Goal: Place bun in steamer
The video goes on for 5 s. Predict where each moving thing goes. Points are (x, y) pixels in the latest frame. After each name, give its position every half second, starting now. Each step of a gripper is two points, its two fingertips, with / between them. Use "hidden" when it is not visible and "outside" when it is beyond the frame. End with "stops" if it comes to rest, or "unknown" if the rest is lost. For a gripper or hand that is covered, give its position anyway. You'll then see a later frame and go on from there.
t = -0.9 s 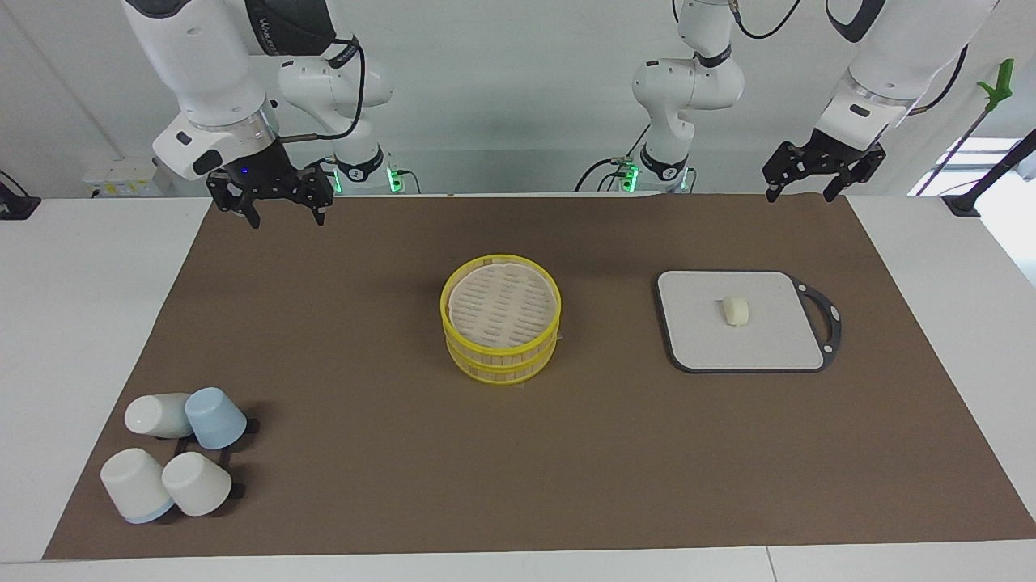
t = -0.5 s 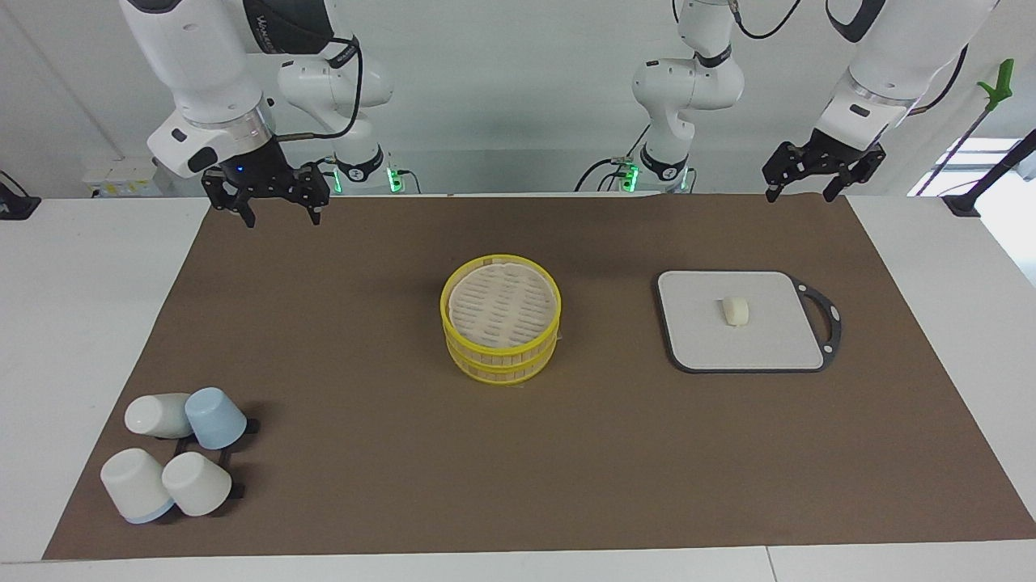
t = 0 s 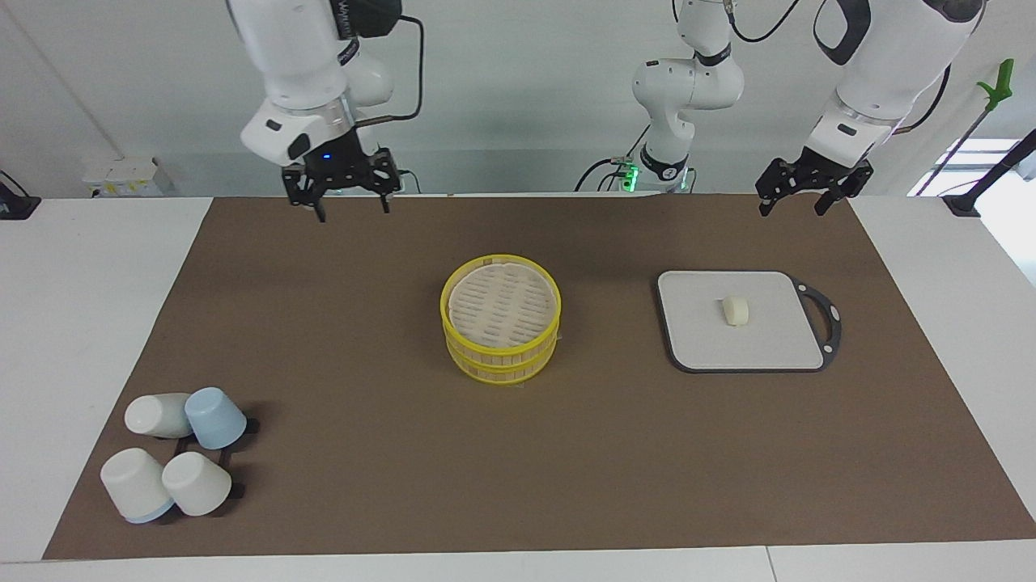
yellow-rimmed woven steamer lid: (502, 307) (502, 307) (502, 307) (479, 298) (387, 286) (256, 281) (237, 292) (272, 295) (357, 305) (487, 289) (494, 301)
small white bun: (735, 310) (735, 310) (735, 310) (735, 311) (698, 305) (599, 298) (512, 308) (507, 315) (507, 315) hidden hidden
robot's left gripper: (766, 213)/(817, 211) (738, 263)/(784, 264) (713, 305)/(754, 307) (722, 311)/(740, 312) (717, 297)/(728, 297) (547, 295)/(559, 294) (500, 312)/(512, 311) (488, 315)/(522, 310) (602, 274)/(646, 265) (751, 226)/(799, 224) (767, 210)/(817, 208)
robot's right gripper: (328, 218)/(386, 210) (533, 270)/(583, 266) (546, 305)/(589, 300) (547, 300)/(563, 298) (456, 281)/(461, 281) (319, 268)/(325, 267) (308, 273)/(314, 272) (315, 273)/(320, 271) (420, 283)/(426, 281) (538, 277)/(542, 276) (548, 288)/(553, 287)

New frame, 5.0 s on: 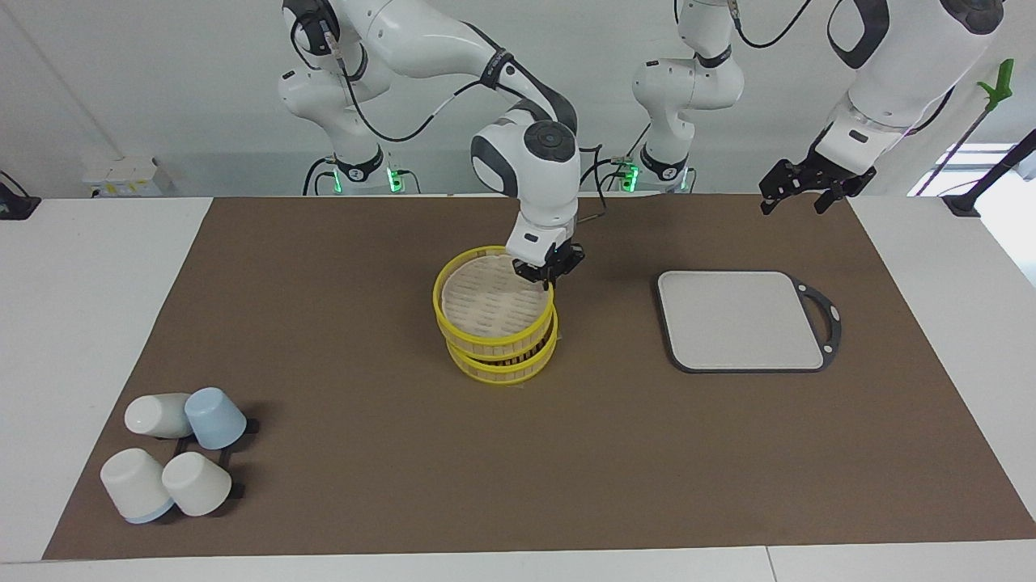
robot's right gripper: (546, 288)/(551, 287) (549, 292)/(554, 291) (551, 300)/(556, 299) (555, 302)/(559, 301) (538, 302)/(566, 296) (466, 286)/(516, 281) (333, 226)/(389, 223) (273, 200)/(331, 199) (234, 217)/(292, 214) stops

